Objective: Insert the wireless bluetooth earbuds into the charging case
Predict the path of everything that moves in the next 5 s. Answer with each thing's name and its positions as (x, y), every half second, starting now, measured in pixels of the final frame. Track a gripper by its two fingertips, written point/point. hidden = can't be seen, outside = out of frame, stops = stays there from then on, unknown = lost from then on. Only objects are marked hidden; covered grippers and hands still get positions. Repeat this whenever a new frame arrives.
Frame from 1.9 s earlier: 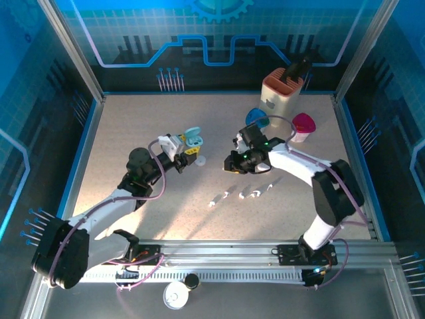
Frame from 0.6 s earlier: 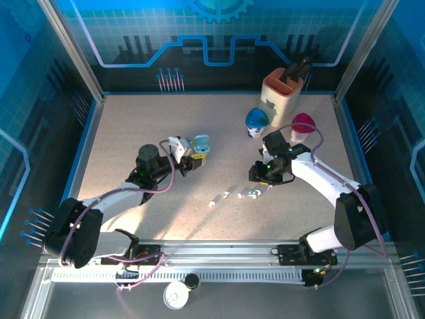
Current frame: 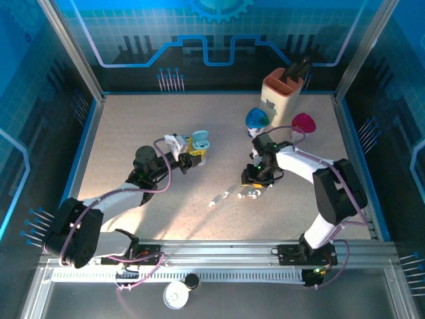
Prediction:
light blue charging case: (200, 141) (200, 141) (200, 141) (200, 141) (203, 143) (209, 143) stops
light blue earbud: (252, 193) (252, 193) (251, 194) (250, 194) (244, 175) (225, 146) (214, 144) stops
robot's left gripper: (200, 142)/(204, 149) (200, 142)/(204, 149) (200, 143)/(205, 149) (200, 143)/(205, 149) (202, 146)/(207, 152) (209, 146)/(213, 152) (209, 145)/(214, 152) (209, 145)/(213, 151) stops
robot's right gripper: (245, 184)/(254, 186) (244, 188)/(253, 189) (247, 193)/(253, 194) (248, 193)/(251, 194) (245, 173)/(249, 173) (225, 142)/(228, 141) (216, 141)/(219, 140) (214, 141)/(217, 140) (212, 142)/(215, 141) (210, 141)/(219, 139) (208, 126)/(218, 124)

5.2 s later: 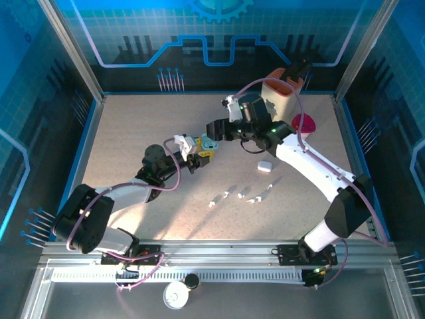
light blue charging case: (209, 142) (209, 139) (208, 135) (208, 135) (222, 143) (232, 155) (235, 161) stops
white oval charging case: hidden hidden hidden hidden hidden hidden hidden (177, 158) (177, 158) hidden (195, 148)
robot's left gripper: (209, 142)/(213, 150) (209, 138)/(213, 145) (210, 133)/(213, 140) (210, 132)/(214, 140) (200, 131)/(213, 150) (179, 140)/(198, 150) (164, 146)/(184, 147) (167, 156)/(183, 156) (172, 157)/(181, 158) (176, 155)/(183, 156) (194, 147)/(198, 153)
robot's right gripper: (207, 130)/(219, 128) (216, 131)/(227, 134) (212, 131)/(218, 138) (211, 134)/(212, 136) (228, 140)/(230, 143) (235, 156)/(238, 158) (234, 157)/(244, 163) (230, 150)/(244, 154) (230, 151)/(244, 155) (227, 146)/(241, 149) (215, 145)/(227, 148)

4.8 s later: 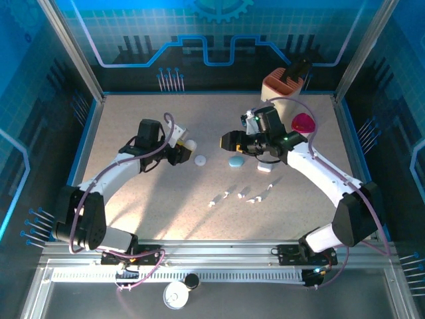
white oval charging case: (189, 146) (206, 151) (206, 151) (211, 146) (216, 136) (216, 133) (215, 135) (214, 135) (214, 135) (214, 135) (217, 139)
robot's left gripper: (186, 147)/(191, 152) (203, 150)/(206, 158) (205, 151)/(208, 159) (204, 138)/(213, 158) (209, 131)/(218, 153) (215, 130)/(221, 147) (214, 129)/(220, 144) (215, 130)/(220, 143) (215, 130)/(220, 143) (217, 132)/(220, 141) (218, 137)/(221, 145)
robot's right gripper: (222, 144)/(234, 148) (207, 148)/(218, 151) (209, 151)/(214, 152) (217, 145)/(219, 147) (224, 134)/(225, 137) (224, 131)/(224, 134) (224, 135)/(224, 137) (223, 135)/(223, 137) (223, 134)/(223, 137) (223, 134)/(223, 137) (226, 131)/(228, 140)

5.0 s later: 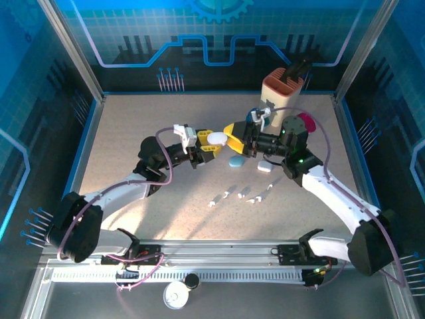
white oval charging case: (217, 139) (218, 148) (217, 149) (218, 150) (218, 149) (219, 148) stops
robot's left gripper: (218, 137)/(221, 145) (219, 147)/(220, 155) (219, 148)/(220, 156) (219, 152)/(220, 160) (220, 152)/(220, 160) (220, 149)/(221, 160) (220, 147)/(222, 160) (221, 145)/(222, 159) (221, 145)/(222, 159) (221, 147)/(222, 156) (222, 147)/(222, 155)
robot's right gripper: (225, 131)/(227, 141) (220, 156)/(232, 140) (223, 153)/(236, 138) (225, 141)/(238, 130) (222, 146)/(227, 139) (224, 142)/(224, 141) stops

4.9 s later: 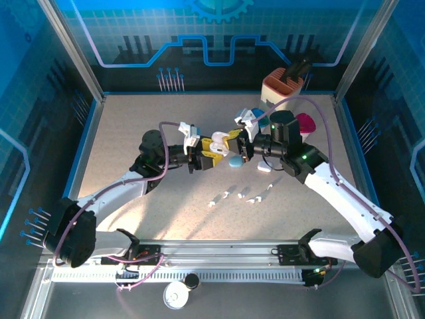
white oval charging case: (219, 145) (220, 145) (215, 139) (209, 133) (201, 125) (192, 118) (191, 118) (192, 119) (194, 122) (207, 134) (216, 142)
white earbud: (241, 195) (241, 195) hidden hidden hidden hidden hidden hidden hidden hidden (222, 145)
robot's left gripper: (222, 147)/(222, 155) (222, 148)/(222, 156) (218, 145)/(220, 152) (216, 141)/(218, 148) (201, 128)/(204, 134) (193, 121)/(196, 127) (192, 121)/(196, 127) (193, 121)/(196, 127) (194, 124)/(197, 130) (209, 138)/(211, 144) (217, 145)/(219, 152)
robot's right gripper: (225, 139)/(225, 139) (221, 143)/(230, 131) (250, 134)/(264, 124) (251, 161)/(263, 162) (240, 194)/(254, 188) (235, 196)/(243, 188) (239, 197)/(244, 192) (242, 195)/(244, 193) (246, 175)/(249, 174) (240, 159)/(242, 159) (225, 143)/(227, 142)

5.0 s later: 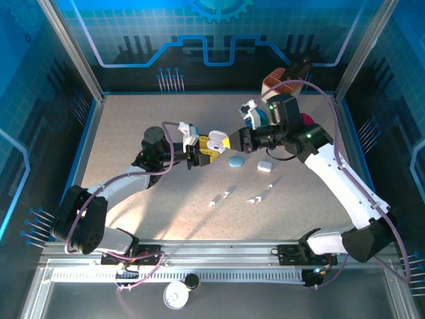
white oval charging case: (216, 142) (217, 144) (217, 142) (217, 141) (215, 138) (207, 134) (197, 129) (182, 119) (180, 118) (174, 114) (168, 111)
white earbud: (222, 145) (220, 148) (220, 148) (220, 146) (218, 143) (211, 139) (201, 133) (186, 123) (184, 122) (178, 118) (172, 115)
robot's left gripper: (217, 145)/(219, 152) (218, 146)/(219, 154) (218, 145)/(219, 153) (218, 143)/(219, 152) (216, 141)/(218, 149) (216, 140)/(217, 149) (198, 130)/(200, 138) (182, 121)/(186, 129) (182, 121)/(185, 128) (175, 116)/(179, 123) (164, 112)/(169, 118)
robot's right gripper: (226, 143)/(227, 142) (223, 145)/(224, 145) (223, 146)/(224, 146) (223, 148)/(233, 145) (249, 175)/(261, 177) (250, 188)/(261, 190) (218, 193)/(227, 191) (208, 208)/(217, 207) (204, 200)/(213, 199) (210, 195)/(218, 192) (205, 204)/(212, 197)

